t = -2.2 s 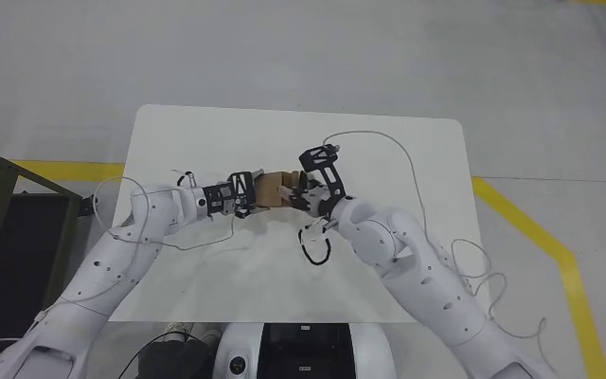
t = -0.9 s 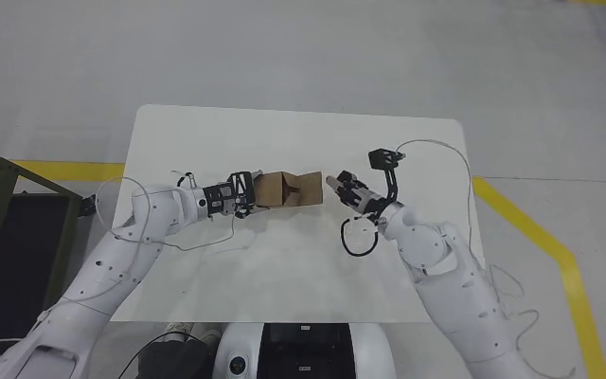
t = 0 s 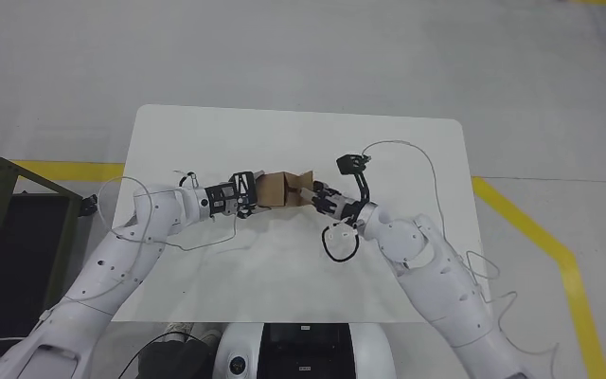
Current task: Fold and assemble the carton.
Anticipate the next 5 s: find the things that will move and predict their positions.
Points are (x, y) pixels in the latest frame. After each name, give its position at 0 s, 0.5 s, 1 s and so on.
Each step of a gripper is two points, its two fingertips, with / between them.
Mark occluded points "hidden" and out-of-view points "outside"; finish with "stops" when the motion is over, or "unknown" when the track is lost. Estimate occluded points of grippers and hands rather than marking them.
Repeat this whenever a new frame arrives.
robot's right gripper: (298, 190)/(307, 189) (296, 188)/(304, 186) (290, 187)/(297, 185) (278, 190)/(287, 187) (288, 185)/(293, 184) (287, 187)/(293, 185) (288, 187)/(293, 186) (291, 187)/(291, 187) (290, 189)/(295, 188) stops

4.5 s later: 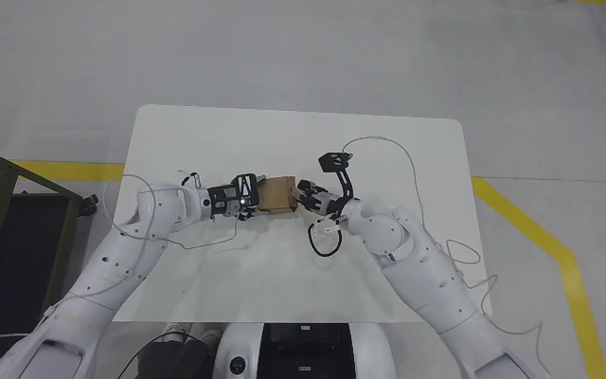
robot's left gripper: (263, 175)/(268, 212) (263, 175)/(269, 212) (263, 174)/(268, 211) (263, 175)/(268, 212) (264, 175)/(269, 212) (264, 176)/(269, 213) (263, 174)/(269, 211) (258, 175)/(264, 212) (243, 165)/(256, 218) (235, 150)/(257, 204) (234, 150)/(257, 198)
robot's right gripper: (288, 189)/(294, 188) (293, 188)/(299, 188) (288, 189)/(294, 188) (284, 189)/(290, 187) (278, 186)/(290, 184) (273, 184)/(288, 182) (281, 177)/(296, 175) (302, 183)/(325, 171) (292, 206)/(312, 182) (293, 203)/(309, 181) (296, 202)/(312, 181)

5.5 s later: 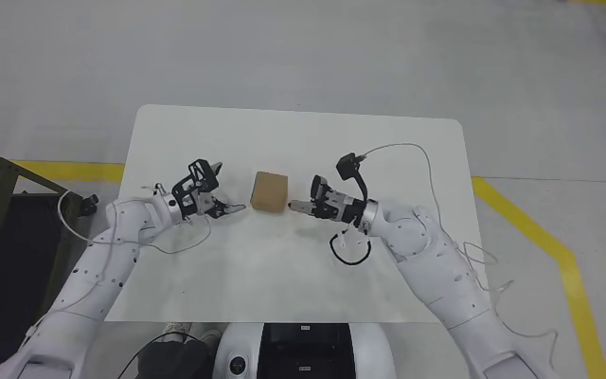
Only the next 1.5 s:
robot's left gripper: (220, 163)/(244, 209) (212, 159)/(237, 204) (198, 160)/(220, 215) (167, 156)/(196, 212)
robot's right gripper: (289, 206)/(306, 183) (284, 218)/(297, 186) (310, 216)/(335, 164) (343, 216)/(381, 169)

